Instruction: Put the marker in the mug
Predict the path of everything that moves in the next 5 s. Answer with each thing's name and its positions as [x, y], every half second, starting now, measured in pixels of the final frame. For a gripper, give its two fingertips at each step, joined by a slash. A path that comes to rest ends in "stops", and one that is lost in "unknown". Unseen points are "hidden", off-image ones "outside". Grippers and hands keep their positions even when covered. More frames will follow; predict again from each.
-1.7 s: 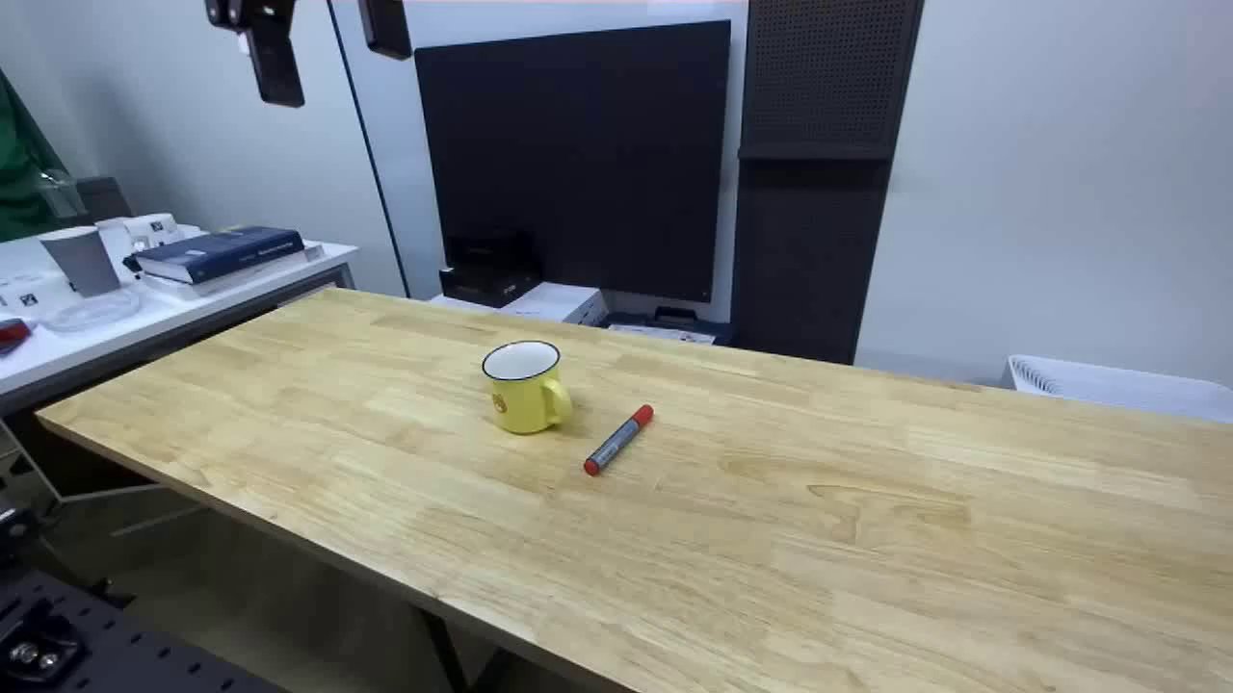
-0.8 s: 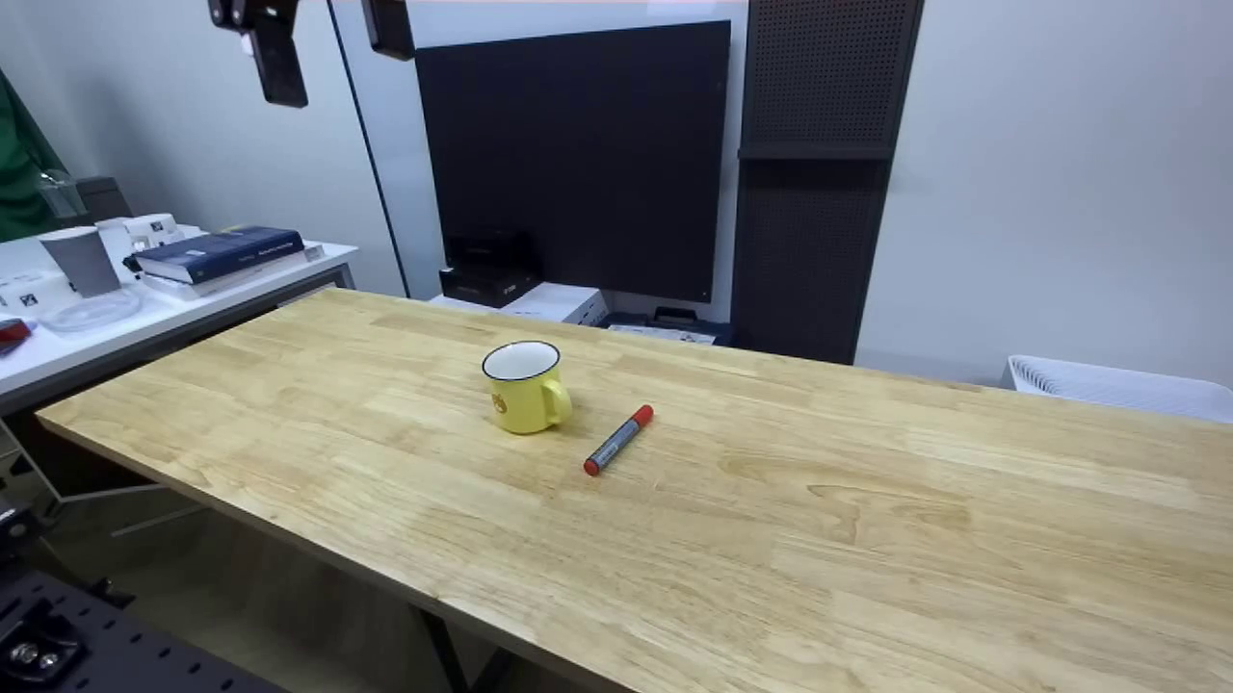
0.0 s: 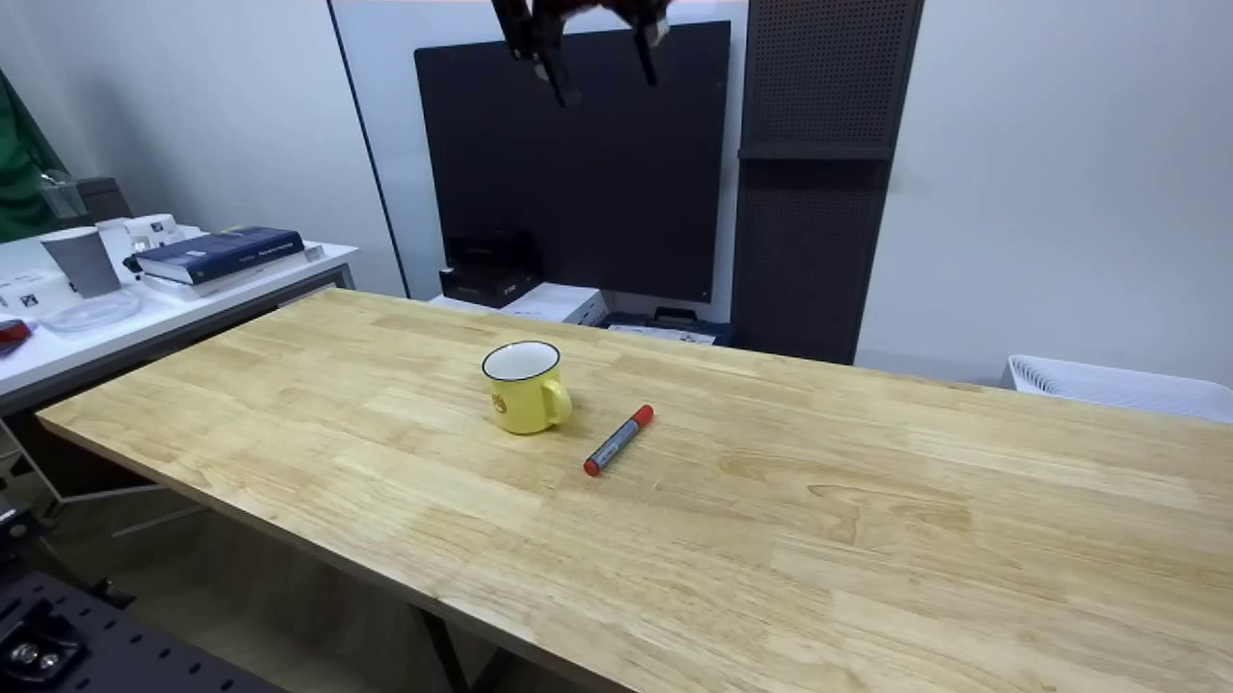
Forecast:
gripper: [658, 80]/[577, 102] [654, 162]/[586, 160] [644, 226]/[577, 217] [647, 303]/[583, 288] [653, 329]/[591, 310] [670, 377]/[611, 354] [655, 399]/[599, 377] [655, 425]/[599, 402] [650, 428]/[612, 411] [642, 424]/[630, 419] [641, 422]/[629, 417]

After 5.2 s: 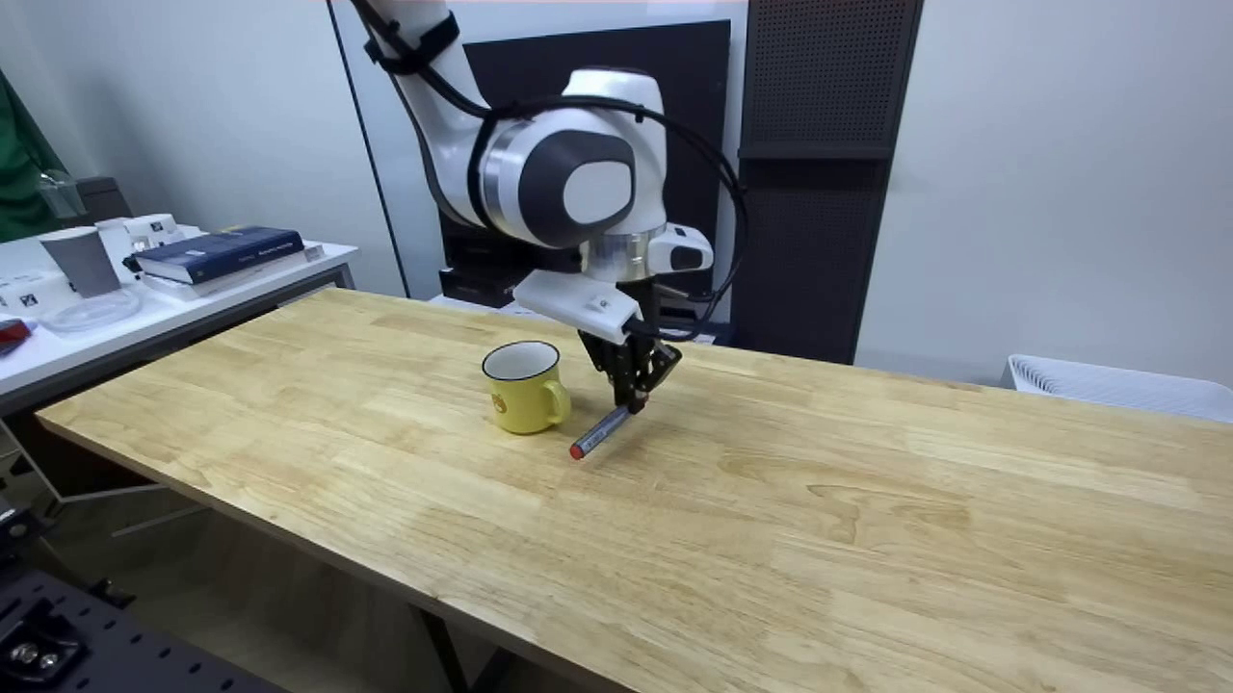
grey marker with red cap: [607, 425] [591, 355] [593, 272] [567, 255] [560, 277] [564, 292] [544, 307] [524, 322] [518, 327] [519, 313] [525, 316]
gripper: [638, 410]/[626, 405] [617, 337]/[604, 334] [627, 237]/[613, 238] [583, 236]/[571, 236] [580, 253]/[568, 253] [583, 269]/[571, 270] [554, 284]/[543, 284] [537, 303]/[526, 303] [534, 304]/[523, 304] [534, 287]/[523, 288] [536, 288]/[525, 290]

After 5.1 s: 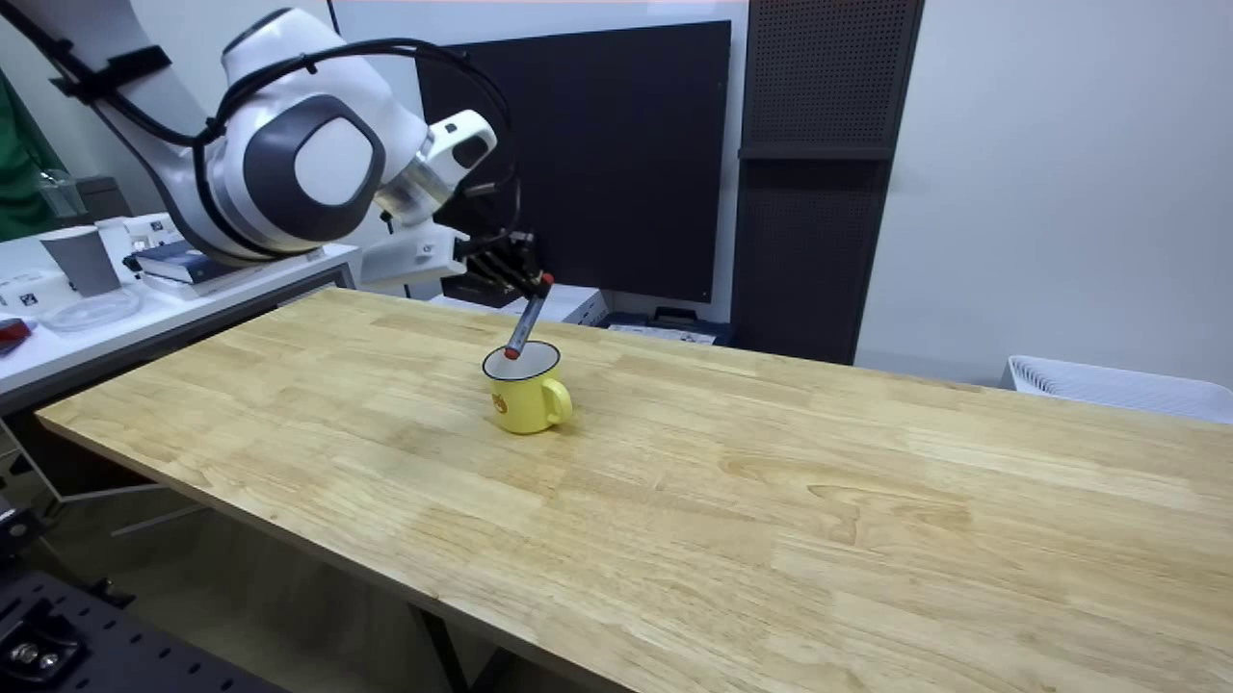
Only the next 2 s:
grey marker with red cap: [528, 318] [545, 335] [542, 339] [536, 338] [532, 366]
gripper: [544, 291]/[532, 293] [562, 308]/[550, 310] [561, 316]/[549, 317] [552, 306]/[541, 307] [556, 308]/[524, 309]

